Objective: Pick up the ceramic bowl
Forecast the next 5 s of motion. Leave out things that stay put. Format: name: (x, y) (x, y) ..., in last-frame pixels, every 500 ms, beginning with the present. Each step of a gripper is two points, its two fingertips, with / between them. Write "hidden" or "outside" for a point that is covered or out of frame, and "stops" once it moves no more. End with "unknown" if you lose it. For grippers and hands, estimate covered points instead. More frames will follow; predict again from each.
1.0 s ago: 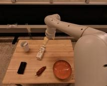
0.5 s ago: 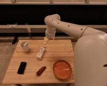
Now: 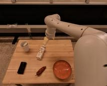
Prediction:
robot's right gripper: (44, 45)/(52, 39) (44, 45)/(52, 39) (44, 45)/(52, 39) (44, 45)/(52, 39) (50, 49)/(58, 43) (56, 58)/(63, 52) (56, 68)/(64, 62) (60, 68)/(69, 63) (62, 68)/(71, 63) (63, 69)/(72, 64) (63, 70)/(69, 67)

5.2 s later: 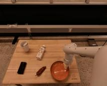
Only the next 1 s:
orange ceramic bowl: (60, 71) (59, 69) (60, 64)
robot's right gripper: (64, 69)/(68, 67) (66, 65)/(67, 65) (67, 61)/(68, 61)

